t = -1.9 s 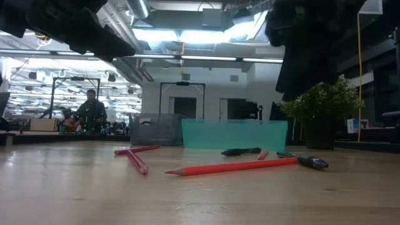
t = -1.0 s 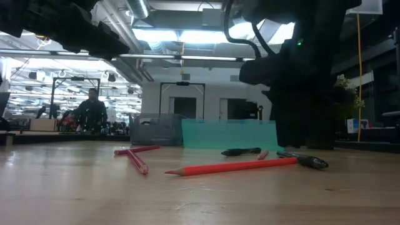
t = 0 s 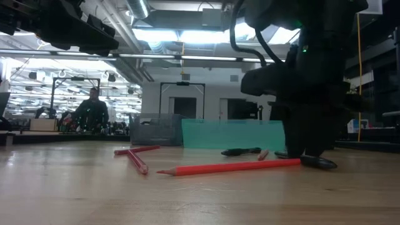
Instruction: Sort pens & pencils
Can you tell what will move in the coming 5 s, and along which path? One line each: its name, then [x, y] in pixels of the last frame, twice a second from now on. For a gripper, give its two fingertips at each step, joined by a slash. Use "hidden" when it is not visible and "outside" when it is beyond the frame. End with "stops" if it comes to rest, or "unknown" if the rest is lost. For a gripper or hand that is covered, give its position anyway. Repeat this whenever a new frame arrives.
black pen: [305, 160] [312, 159] [309, 155] [289, 119] [257, 52] [207, 49] [172, 36] [164, 36] [162, 38] [162, 39] [165, 42]
robot's left gripper: [117, 45]/[109, 42] [117, 46]/[109, 43] [116, 48]/[108, 45] [116, 48]/[108, 44] [121, 30]/[114, 25] [131, 30]/[124, 23] [142, 28]/[136, 21] [157, 27]/[151, 20] [162, 25]/[156, 18] [159, 24]/[158, 22] [163, 27]/[162, 25]
robot's right gripper: [296, 165]/[312, 166] [310, 176]/[314, 175] [305, 169]/[308, 168] [277, 120]/[279, 120] [256, 50]/[258, 51] [195, 49]/[197, 51] [165, 29]/[166, 31] [160, 38]/[161, 40] [159, 40]/[160, 42] [159, 39]/[160, 41] [156, 34]/[164, 47]

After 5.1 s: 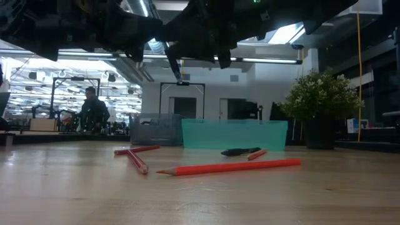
black pen: [166, 43] [173, 53] [175, 69] [169, 80] [164, 86] [163, 92] [165, 100] [161, 107] [159, 124] [159, 139] [159, 139]
robot's left gripper: [164, 28]/[163, 27] [173, 45]/[173, 44] [175, 60]/[175, 60] [168, 73]/[168, 73] [163, 81]/[163, 81] [161, 85]/[162, 85] [167, 87]/[168, 87] [168, 103]/[168, 103] [165, 119]/[166, 119] [169, 118]/[171, 117] [178, 100]/[179, 99]
robot's right gripper: [157, 38]/[166, 52] [184, 87]/[198, 89] [191, 106]/[204, 105] [204, 118]/[216, 115] [193, 113]/[204, 112] [192, 107]/[192, 107] [194, 108]/[194, 108] [192, 106]/[192, 106] [191, 106]/[191, 106] [191, 106]/[191, 106] [190, 103]/[190, 103]

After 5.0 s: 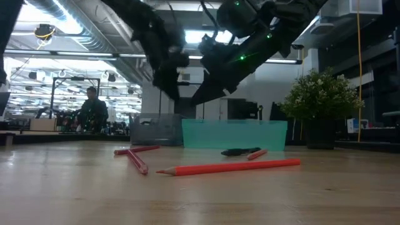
black pen: [241, 152] [241, 152] [241, 152] [241, 152] [241, 152] [241, 152] [242, 152] [245, 150] [240, 145] [225, 111] [204, 79]
orange pencil: [257, 154] [257, 154] [257, 154] [257, 154] [257, 154] [257, 154] [259, 154] [266, 154] [270, 154] stops
robot's left gripper: [178, 100]/[179, 99] [175, 43]/[174, 40] [147, 38]/[142, 36] [144, 38]/[139, 36] [144, 39]/[139, 37] [143, 42]/[138, 40] [143, 43]/[138, 41] [143, 43]/[138, 41] [143, 43]/[138, 41] [142, 46]/[137, 44] [142, 46]/[137, 44]
robot's right gripper: [190, 103]/[190, 103] [202, 88]/[202, 88] [226, 100]/[226, 100] [243, 106]/[241, 108] [251, 134]/[242, 131] [245, 138]/[236, 134] [250, 161]/[241, 156] [252, 161]/[250, 161] [243, 153]/[242, 152] [226, 119]/[225, 119] [207, 80]/[206, 80]

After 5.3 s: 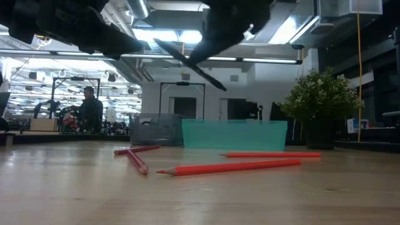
black pen: [190, 64] [185, 58] [180, 52] [179, 49] [178, 48] [178, 49] [178, 52] [173, 57] [166, 62] [157, 68] [154, 78]
robot's left gripper: [142, 48]/[136, 44] [148, 49]/[143, 46] [163, 48]/[158, 44] [165, 38]/[161, 34] [171, 37]/[166, 32] [184, 29]/[180, 24] [183, 40]/[182, 39] [183, 42]/[182, 41] [181, 46]/[180, 46] [164, 60]/[164, 60] [161, 71]/[162, 71]
robot's right gripper: [188, 63]/[188, 64] [169, 56]/[169, 56] [177, 52]/[178, 53] [176, 47]/[177, 48] [176, 46]/[176, 46] [175, 45]/[176, 46] [176, 47]/[176, 47] [176, 49]/[176, 49] [187, 65]/[190, 68] [221, 111]/[221, 111] [223, 113]/[223, 113]

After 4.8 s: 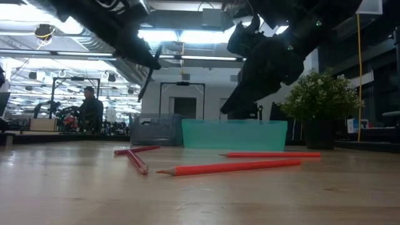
black pen: [150, 73] [160, 84] [156, 92] [160, 106] [159, 125] [159, 137] stops
robot's left gripper: [159, 69]/[159, 69] [168, 79]/[169, 79] [164, 89]/[164, 88] [169, 106]/[170, 106] [170, 112]/[170, 112] [172, 112]/[174, 111] [179, 86]/[180, 85] [171, 54]/[168, 51] [137, 47]/[126, 41] [121, 48]/[108, 41] [128, 44]/[117, 39]
robot's right gripper: [222, 112]/[222, 112] [224, 114]/[224, 114] [224, 116]/[224, 116] [222, 116]/[222, 116] [223, 116]/[223, 117] [222, 116]/[222, 116] [223, 117]/[223, 117] [224, 115]/[224, 115] [216, 99]/[215, 99] [216, 89]/[214, 92] [259, 100]/[255, 102]

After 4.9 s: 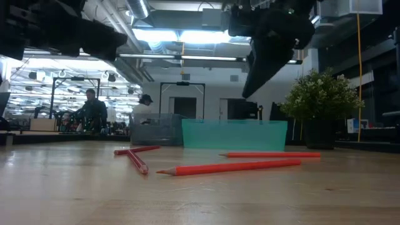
robot's left gripper: [127, 39]/[115, 34] [131, 41]/[120, 37] [130, 44]/[120, 38] [129, 49]/[118, 43] stops
robot's right gripper: [248, 95]/[246, 97] [272, 123]/[267, 121] [285, 146]/[275, 142] [285, 163]/[275, 157] [281, 163]/[271, 159] [280, 163]/[270, 159] [275, 162]/[270, 160] [272, 161]/[270, 160] [272, 161]/[271, 160] [272, 160]/[270, 159] [268, 154]/[267, 154]

